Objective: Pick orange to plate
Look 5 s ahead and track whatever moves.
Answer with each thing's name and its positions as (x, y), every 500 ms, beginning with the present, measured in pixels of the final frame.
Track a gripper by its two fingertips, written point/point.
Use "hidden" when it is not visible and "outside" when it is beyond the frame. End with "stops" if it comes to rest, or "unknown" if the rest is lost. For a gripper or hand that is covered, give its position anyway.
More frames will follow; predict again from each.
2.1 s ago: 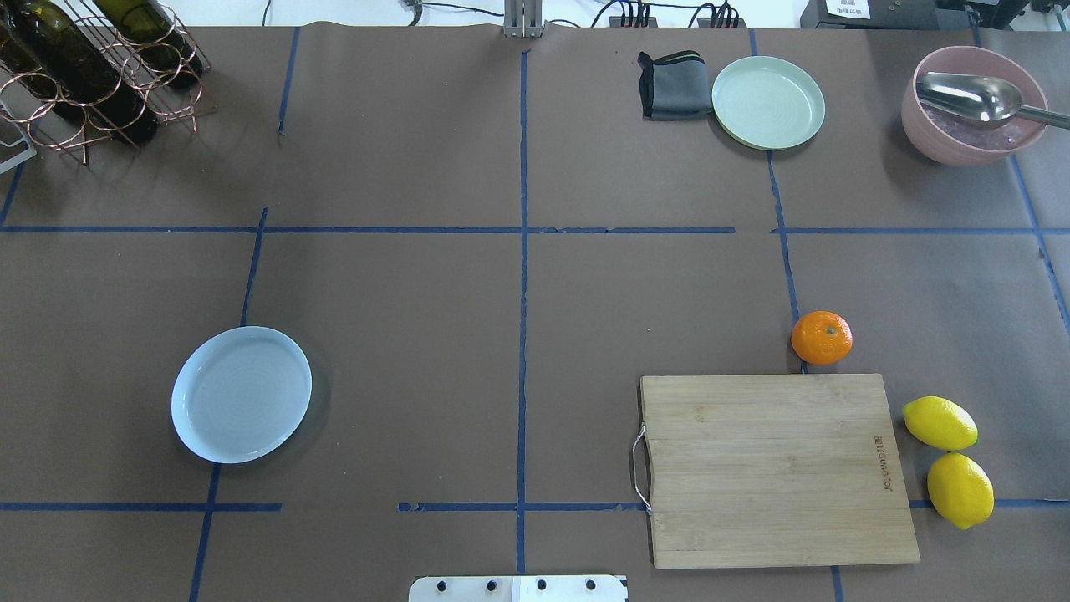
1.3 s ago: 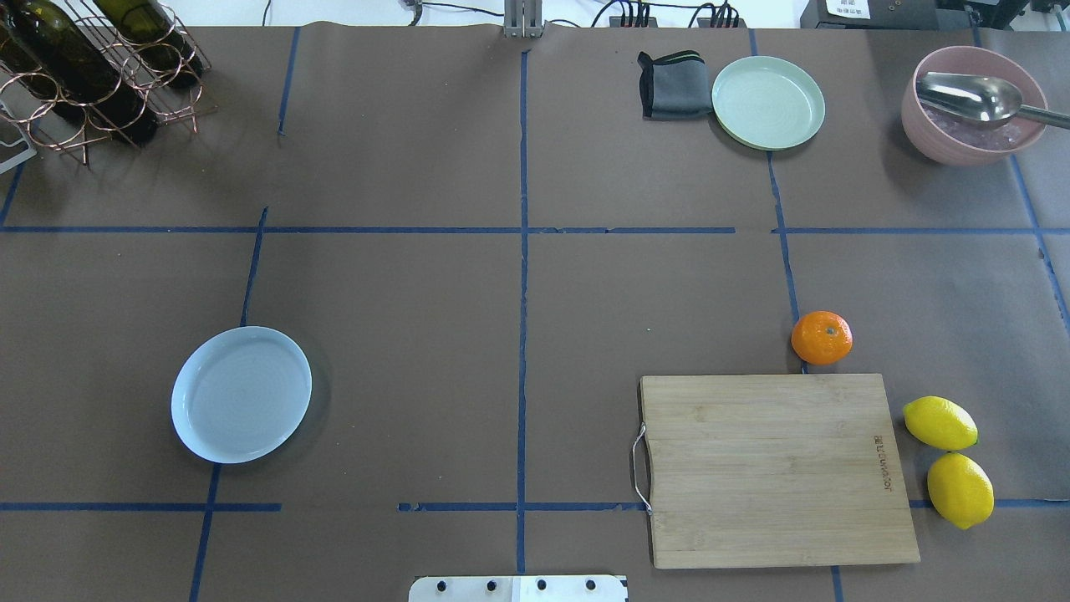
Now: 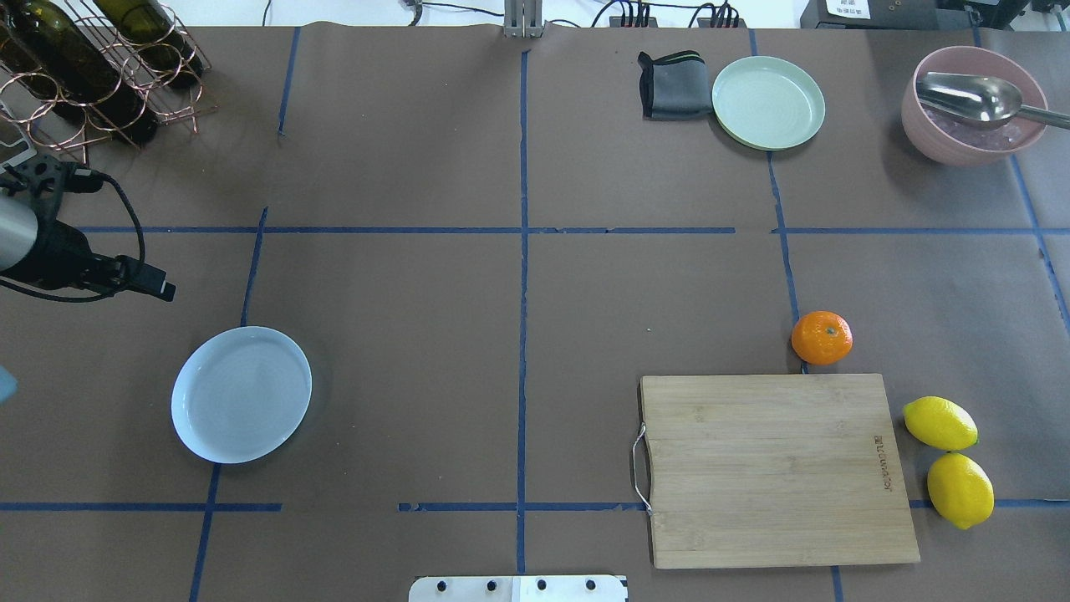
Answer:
light blue plate: (241, 395) (241, 395) (241, 395) (241, 395) (241, 395) (264, 386) (326, 357) (416, 327) (504, 320) (530, 329) (535, 338)
robot's left gripper: (114, 289)/(167, 294) (149, 320)/(203, 325) (159, 355)/(210, 361) (165, 371)/(209, 378) (175, 378)/(208, 383) (201, 377)/(205, 378) (244, 358)/(245, 357) (353, 312)/(353, 312) (447, 324)/(447, 324) (465, 344)/(467, 343) (410, 316)/(441, 302)
robot's right gripper: outside outside outside outside outside outside outside outside outside outside (1038, 263)/outside

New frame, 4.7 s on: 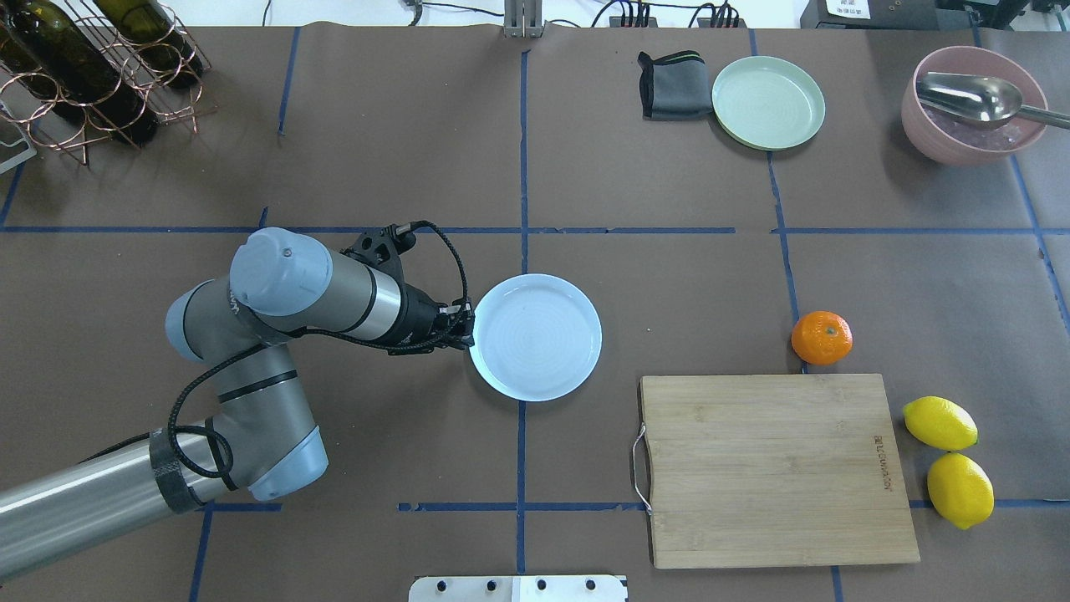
orange: (821, 338) (821, 338) (821, 338) (821, 338) (821, 338) (821, 338) (820, 338) (788, 329) (616, 317) (535, 312) (525, 325)
robot's left gripper: (461, 334)/(468, 331) (361, 314)/(401, 299) (222, 294)/(263, 289) (196, 286)/(240, 283) (194, 286)/(240, 282) (192, 285)/(239, 281) (192, 285)/(239, 281) (191, 283)/(239, 280) (156, 285)/(203, 281) (142, 287)/(189, 284) (142, 287)/(189, 283)
robot's right gripper: outside (980, 270)/(1037, 265) (836, 303)/(898, 303) (807, 321)/(868, 319) (794, 335)/(855, 332) (786, 338)/(845, 334) (787, 337)/(839, 333) (768, 329)/(815, 327) (591, 307)/(639, 318) (501, 300)/(549, 315) (503, 315)/(550, 329)

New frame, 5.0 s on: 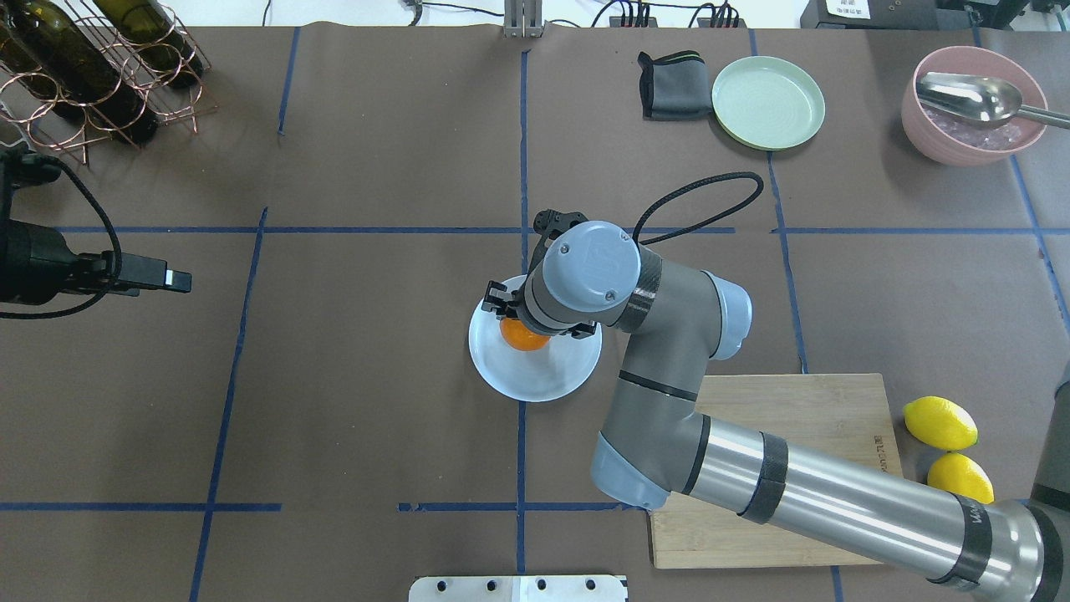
robot's left gripper: (142, 287)/(189, 283) (143, 287)/(189, 283) (144, 286)/(191, 283) (145, 285)/(192, 282) (139, 289)/(185, 288) (71, 274)/(118, 287) outside outside outside outside outside
robot's right gripper: (503, 314)/(550, 328) (508, 320)/(554, 333) (512, 320)/(558, 334) (506, 316)/(564, 332) (537, 292)/(597, 312) (723, 226)/(784, 247) (985, 211)/(1045, 214) outside outside outside outside

